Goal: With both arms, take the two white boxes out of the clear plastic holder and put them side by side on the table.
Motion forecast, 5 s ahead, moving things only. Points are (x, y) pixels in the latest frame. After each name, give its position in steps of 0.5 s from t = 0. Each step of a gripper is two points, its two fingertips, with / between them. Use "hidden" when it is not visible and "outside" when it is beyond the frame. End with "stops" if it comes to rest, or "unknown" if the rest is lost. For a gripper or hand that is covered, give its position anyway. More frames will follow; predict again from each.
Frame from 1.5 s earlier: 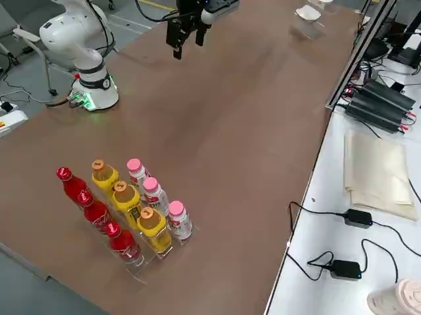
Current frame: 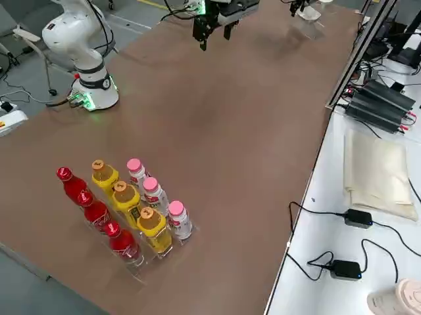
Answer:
white box: (308, 14) (308, 14) (308, 14) (308, 18) (308, 21) (301, 27) (283, 38) (265, 49) (251, 59) (242, 66) (234, 73)
robot's left gripper: (293, 15)/(301, 11) (294, 16)/(301, 13) (297, 15)/(299, 14) (301, 13)/(301, 12) (300, 16)/(300, 16) (292, 25)/(292, 25) (277, 37)/(278, 37) (257, 51)/(257, 51) (231, 62)/(231, 62) (223, 70)/(224, 70) (224, 70)/(228, 67)
robot's right gripper: (204, 49)/(226, 39) (212, 51)/(235, 44) (212, 51)/(235, 46) (213, 49)/(236, 43) (213, 49)/(236, 43) (213, 49)/(236, 44) (214, 47)/(238, 43) (213, 51)/(237, 49) (211, 57)/(235, 55) stops

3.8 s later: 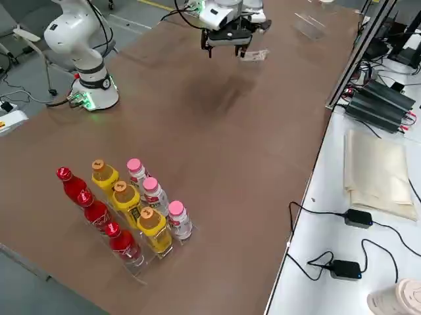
white box: (254, 56) (246, 63) (237, 70) (231, 76) stops
robot's left gripper: (242, 57)/(242, 57) (223, 68)/(224, 68) (223, 72)/(225, 70) (237, 56)/(242, 51) (272, 36)/(274, 28) (288, 13)/(292, 5) (294, 3)/outside outside outside (310, 1)/outside outside
robot's right gripper: (211, 56)/(235, 55) (211, 57)/(235, 55) (211, 57)/(235, 55) (216, 51)/(238, 47) (216, 56)/(234, 50) (211, 63)/(225, 56) (213, 76)/(226, 69) (213, 80)/(225, 73) (214, 80)/(223, 73) (215, 81)/(223, 75) (216, 80)/(222, 77)

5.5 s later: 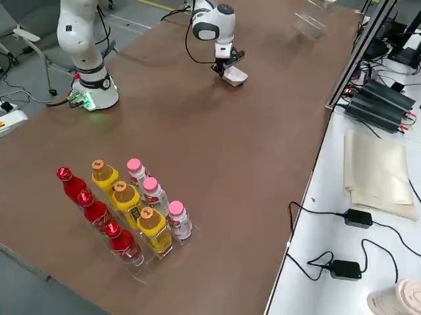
white box: (234, 75) (241, 79) (249, 81) (257, 82) (265, 83) (267, 91) (268, 99) (270, 104) (271, 106) stops
white box: (326, 0) (318, 5) (313, 7) hidden hidden hidden hidden hidden hidden hidden hidden
robot's left gripper: outside (309, 2)/(309, 2) (291, 15)/(292, 15) (266, 30)/(267, 30) (245, 48)/(245, 48) (241, 53)/(241, 53) (243, 53)/(243, 53) (245, 55)/(245, 55) (245, 55)/(245, 55) (240, 63)/(240, 63) (234, 67)/(235, 67)
robot's right gripper: (222, 76)/(223, 76) (226, 75)/(227, 75) (240, 73)/(241, 73) (252, 71)/(253, 71) (258, 76)/(258, 76) (258, 90)/(258, 90) (262, 93)/(263, 93) (264, 95)/(265, 95) (265, 96)/(266, 96) (266, 99)/(266, 99) (267, 100)/(267, 100)

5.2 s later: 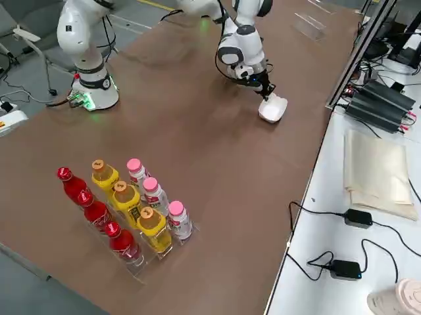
robot's left gripper: (234, 68)/(236, 67) (240, 67)/(247, 61) (260, 52)/(265, 45) (290, 22)/(292, 14) outside outside outside outside stops
robot's right gripper: (267, 100)/(267, 100) (265, 100)/(270, 101) (263, 99)/(273, 100) (256, 96)/(272, 99) (244, 81)/(262, 81) (237, 85)/(251, 81) (235, 80)/(246, 73) (233, 79)/(242, 71) stops

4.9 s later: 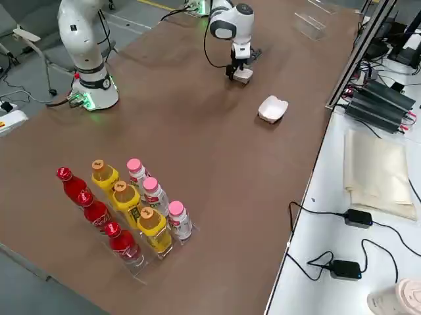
white box: (240, 73) (240, 73) (240, 73) (240, 74) (241, 74) (244, 71) (253, 64) (259, 67) (262, 85) (265, 104) (262, 119)
robot's right gripper: (232, 79)/(241, 70) (231, 81)/(239, 73) (234, 80)/(240, 73) (235, 79)/(239, 74) (237, 78)/(237, 77) (237, 76)/(237, 76) (243, 64)/(243, 64) (252, 61)/(253, 61) (259, 78)/(259, 78) (255, 101)/(255, 101) (252, 118)/(253, 118)

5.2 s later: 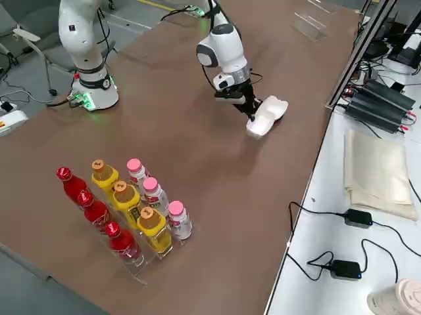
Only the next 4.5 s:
robot's right gripper: (252, 120)/(252, 120) (252, 125)/(252, 125) (252, 127)/(252, 127) (252, 128)/(252, 128) (252, 128)/(253, 128) (249, 129)/(255, 129) (244, 127)/(261, 127) (243, 125)/(259, 128) (244, 120)/(260, 123) (241, 118)/(259, 122)

